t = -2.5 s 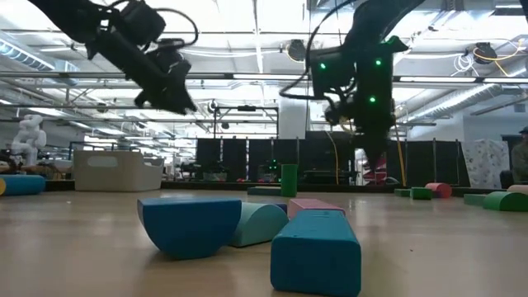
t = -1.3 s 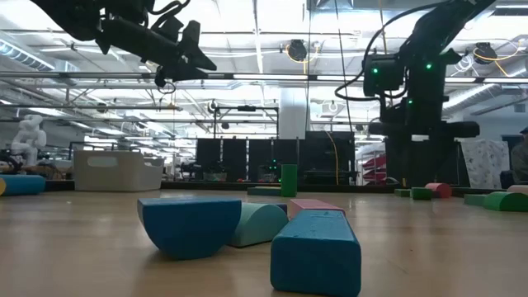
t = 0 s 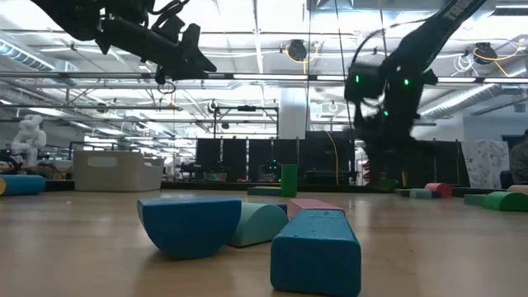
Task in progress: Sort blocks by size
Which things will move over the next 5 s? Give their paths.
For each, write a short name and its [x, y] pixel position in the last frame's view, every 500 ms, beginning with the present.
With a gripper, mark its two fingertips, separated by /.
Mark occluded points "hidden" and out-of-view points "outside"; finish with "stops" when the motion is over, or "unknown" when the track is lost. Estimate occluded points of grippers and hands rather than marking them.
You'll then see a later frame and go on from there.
small green block: [387, 185] [347, 139] [307, 93] [296, 71] [294, 53] [293, 44] [291, 40] [290, 36] [288, 39] [282, 51] [261, 67]
robot's left gripper: [208, 74]/[215, 68] [230, 74]/[234, 73] [268, 55]/[269, 64] [292, 43]/[292, 53] [290, 41]/[292, 51] [290, 29]/[295, 50] [292, 24]/[298, 42] [298, 30]/[302, 41] [296, 36]/[301, 45] [286, 44]/[293, 51] [264, 75]/[273, 81]
robot's right gripper: [368, 183]/[377, 184] [299, 89]/[302, 97] [289, 78]/[289, 87] [284, 53]/[283, 64] [285, 37]/[283, 49] [285, 33]/[283, 46] [282, 26]/[280, 39] [282, 25]/[280, 38] [283, 26]/[280, 45] [290, 54]/[290, 82] [319, 101]/[328, 118]

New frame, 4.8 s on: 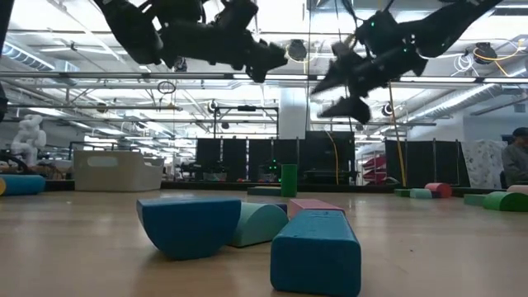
small green block: [278, 58] [235, 81] hidden hidden hidden hidden hidden hidden hidden hidden hidden
small mint green block: [421, 193] [421, 193] [421, 193] [421, 193] [421, 193] [421, 193] [421, 193] [421, 193] [303, 190] [186, 187] [163, 186]
coral red cylinder: [438, 191] [438, 191] [438, 191] [438, 191] [438, 191] [442, 191] [445, 191] [449, 191] [454, 191] [459, 191] [460, 191]
robot's left gripper: [277, 54]/[285, 60] [239, 95]/[248, 99] [171, 116]/[181, 119] [138, 149]/[149, 153] [134, 153]/[149, 159] [183, 130]/[196, 130] [200, 122]/[212, 121] [202, 121]/[214, 120] [206, 120]/[218, 117] [202, 123]/[213, 122] [180, 130]/[191, 132]
robot's right gripper: [309, 97]/[317, 116] [329, 105]/[338, 119] [341, 117]/[351, 129] [345, 138]/[356, 147] [360, 164]/[369, 167] [417, 175]/[421, 168] [430, 195]/[423, 187] [429, 201]/[424, 197] [421, 200]/[421, 198] [358, 169]/[363, 171] [254, 128]/[261, 132]

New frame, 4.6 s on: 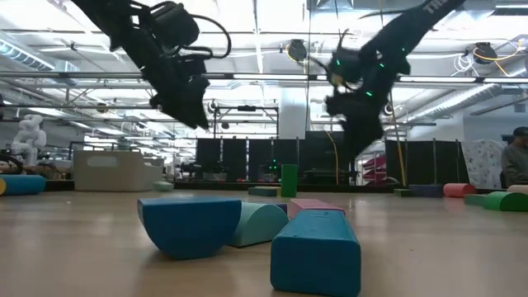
small mint green block: [163, 186] [163, 186] [163, 186] [163, 186] [163, 186] [167, 161] [150, 136] hidden hidden hidden hidden
robot's left gripper: [195, 128]/[206, 128] [179, 130]/[189, 133] [161, 166]/[173, 172] [159, 183]/[168, 190] [160, 188]/[166, 192] [169, 164]/[175, 167] [147, 131]/[155, 134] [122, 130]/[131, 134] [121, 131]/[136, 137] [155, 131]/[169, 133] [222, 112]/[229, 111]
robot's right gripper: [336, 157]/[342, 161] [246, 137]/[254, 141] [255, 136]/[262, 140] [257, 134]/[264, 138] [261, 136]/[268, 140] [272, 150]/[278, 153] [318, 154]/[324, 158] [364, 149]/[371, 154] [400, 159]/[403, 163] [471, 165]/[465, 168] [494, 168]/[479, 168]

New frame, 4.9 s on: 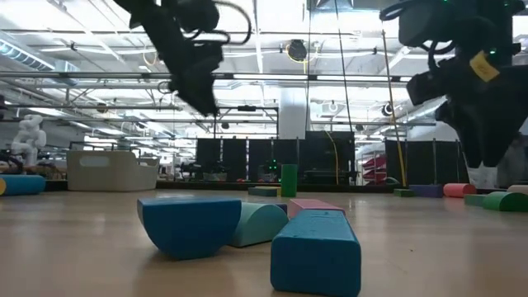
green half-round block: [507, 201] [507, 201] [507, 201] [509, 202] [511, 202] [509, 201] [505, 199] [438, 156] [341, 85] [323, 62] [312, 45]
green rectangular block: [481, 200] [481, 200] [481, 200] [484, 200] [484, 200] [487, 200] [492, 200] [497, 201] stops
robot's left gripper: [209, 115]/[217, 114] [244, 106]/[250, 102] [252, 93]/[256, 87] [285, 111]/[291, 108] [286, 113]/[293, 110] [286, 113]/[293, 109] [286, 113]/[293, 108] [292, 97]/[296, 99] [300, 64]/[300, 76] [308, 43]/[313, 54] [308, 40]/[313, 51]
robot's right gripper: [491, 167]/[476, 166] [525, 189]/[504, 185] [522, 205]/[501, 200] [516, 204]/[501, 201] [522, 207]/[507, 204] outside/[526, 210] outside/[526, 209] [417, 151]/[410, 158] [325, 70]/[324, 82] [308, 51]/[308, 65] [302, 28]/[302, 44]

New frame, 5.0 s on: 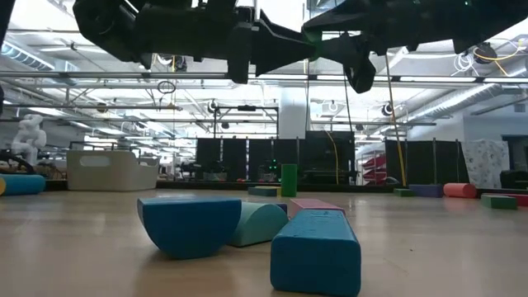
green half-round block: [312, 45] [309, 42] [309, 42] [303, 43] [275, 54] [202, 84] [149, 129] [124, 154] hidden hidden hidden
robot's left gripper: [308, 40]/[313, 51] [311, 36]/[318, 45] [312, 36]/[317, 43] [302, 38]/[310, 44] [273, 50]/[282, 57] [201, 90]/[211, 95] [143, 135]/[156, 139] [124, 156]/[137, 158] [119, 157]/[140, 160] [158, 136]/[176, 134] [195, 106]/[208, 99]
robot's right gripper: [302, 28]/[302, 44] [301, 24]/[300, 40] [301, 24]/[300, 41] [309, 18]/[308, 37] [353, 83]/[360, 94] [372, 123]/[379, 128] [373, 122]/[379, 128] [367, 116]/[373, 122] [392, 135]/[394, 140] [452, 158]/[456, 158] [489, 166]/[491, 164]

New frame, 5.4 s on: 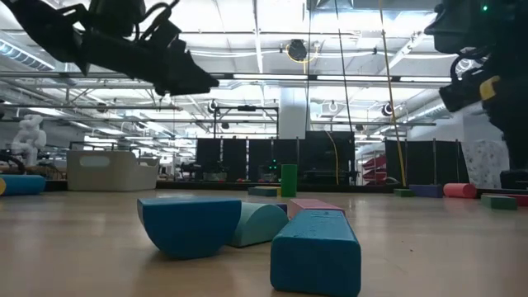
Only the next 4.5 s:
robot's left gripper: [211, 88]/[218, 82] [214, 79]/[221, 72] [214, 76]/[221, 70] [214, 76]/[221, 71] [214, 77]/[221, 74] [214, 77]/[221, 74] stops
robot's right gripper: [526, 168]/[526, 167] outside outside outside outside outside outside outside outside outside

